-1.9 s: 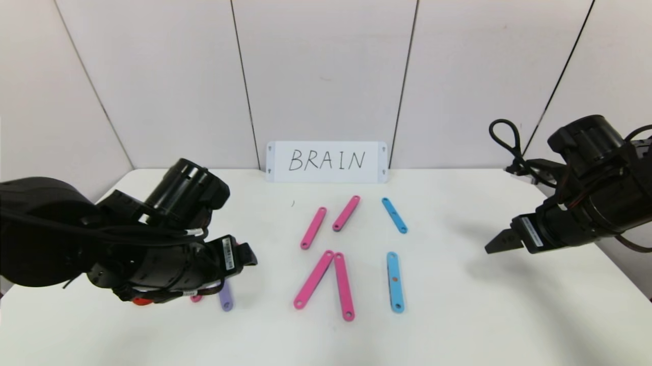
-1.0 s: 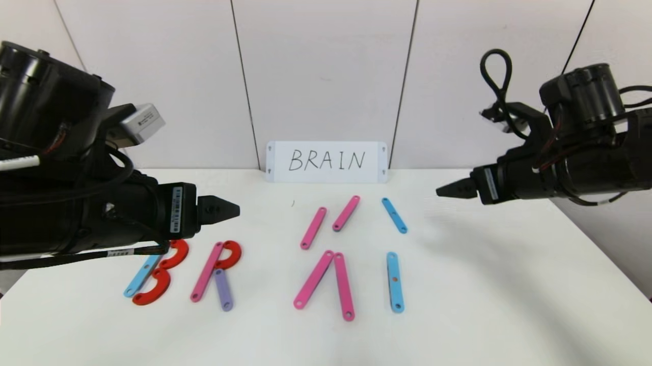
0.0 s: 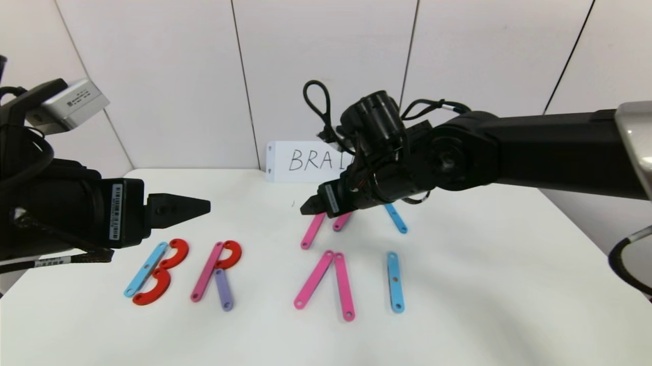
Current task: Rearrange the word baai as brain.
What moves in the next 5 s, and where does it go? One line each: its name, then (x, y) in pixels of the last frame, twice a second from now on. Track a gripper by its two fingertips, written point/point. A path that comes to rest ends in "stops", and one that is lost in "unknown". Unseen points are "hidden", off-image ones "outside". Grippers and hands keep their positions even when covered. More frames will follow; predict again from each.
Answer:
robot's right gripper: (307, 209)/(348, 196) (283, 230)/(325, 215) (284, 242)/(323, 225) (294, 239)/(332, 225) (308, 231)/(345, 220) (302, 235)/(340, 223) (308, 236)/(345, 224) (322, 230)/(360, 222) (303, 228)/(343, 217) (298, 240)/(337, 227) (305, 242)/(343, 230)

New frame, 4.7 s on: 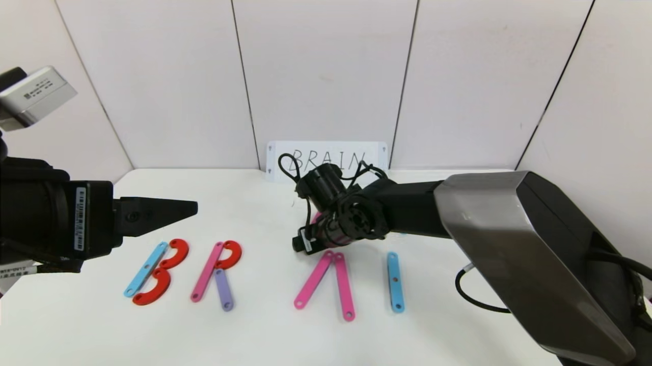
pink plastic strip: (314, 228) (319, 228) (324, 228) (327, 228) (327, 228) (327, 228) (327, 228) (327, 228) (327, 228) (331, 225) (342, 213)
robot's right gripper: (299, 245)/(337, 232) (313, 236)/(350, 226) (325, 227)/(363, 218) (313, 220)/(352, 210) (307, 228)/(345, 217) (308, 227)/(346, 217) (309, 227)/(347, 217) (311, 227)/(346, 218) (325, 224)/(335, 222) (329, 224)/(334, 223) (340, 212)/(345, 211)

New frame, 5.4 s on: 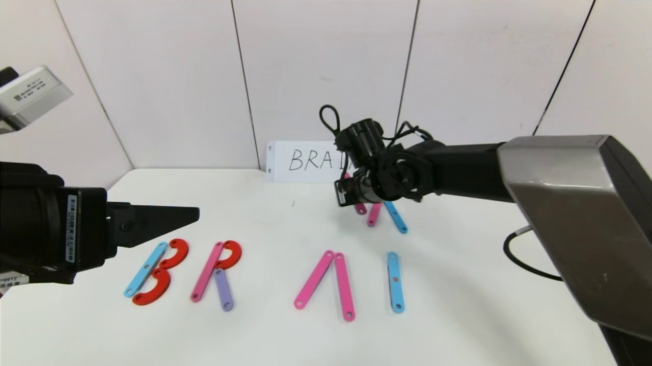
pink plastic strip: (354, 193) (410, 172) (429, 192) (438, 222) (448, 252) (443, 265) (435, 276) stops
robot's left gripper: (126, 208)/(192, 213) (133, 212)/(199, 219) (140, 214)/(206, 223) (143, 217)/(209, 226) stops
robot's right gripper: (354, 190)/(360, 189) (407, 163)/(414, 163) (453, 189)/(461, 188) (467, 232)/(476, 232) (449, 249)/(457, 249) (439, 261)/(447, 261) (433, 270)/(441, 270) (431, 271)/(444, 271) (414, 258)/(459, 259) (407, 217)/(454, 214) (395, 204)/(436, 198)

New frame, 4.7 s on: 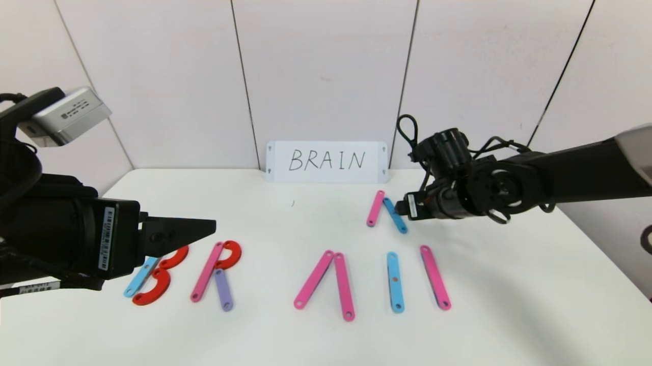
blue plastic strip: (394, 216) (394, 216) (394, 216) (394, 216) (394, 216) (394, 216) (395, 216) (395, 216) (395, 216) (416, 212) (436, 208)
robot's right gripper: (402, 208)/(445, 204) (391, 208)/(429, 201) (390, 216)/(427, 208) (386, 214)/(422, 206) (381, 218)/(416, 210) (384, 218)/(418, 209) (382, 219)/(417, 211) (388, 218)/(411, 213) (398, 216)/(402, 215) (404, 207)/(409, 206) (429, 192)/(434, 191)

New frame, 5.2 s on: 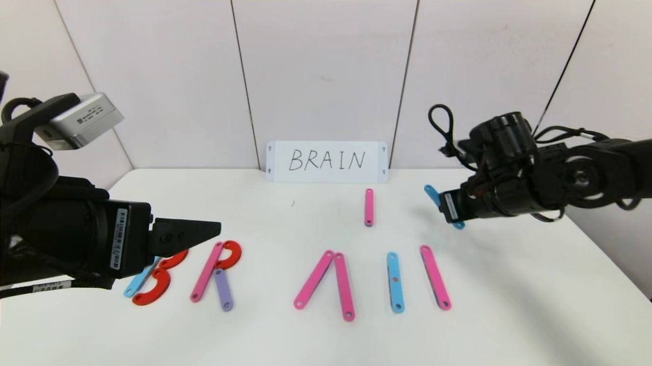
blue plastic strip: (444, 206) (471, 253) (471, 271) (481, 278) (468, 277) (465, 274) (462, 271) (458, 269) stops
robot's right gripper: (446, 205)/(451, 204) (476, 256)/(482, 254) (477, 272)/(482, 269) (484, 280)/(489, 277) (472, 278)/(477, 275) (466, 273)/(470, 270) (466, 271)/(470, 268) (462, 271)/(467, 268) (460, 272)/(465, 269) (460, 273)/(466, 269) (452, 270)/(481, 253)

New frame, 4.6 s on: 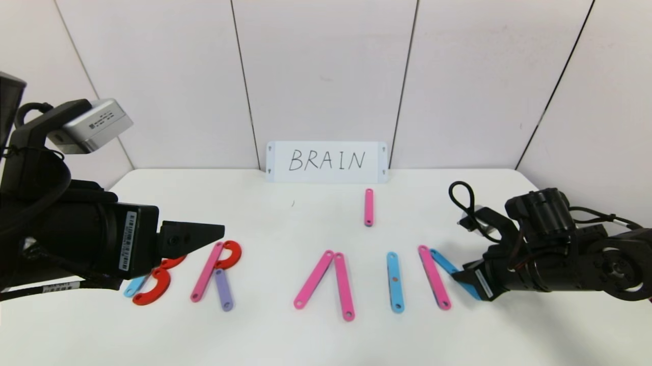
robot's right gripper: (458, 274)/(467, 268) (452, 261)/(485, 244) (431, 198)/(471, 187) (389, 195)/(430, 191) (381, 194)/(423, 194) (360, 201)/(401, 198) (356, 202)/(396, 200) (361, 204)/(400, 205) (357, 206)/(395, 207) stops

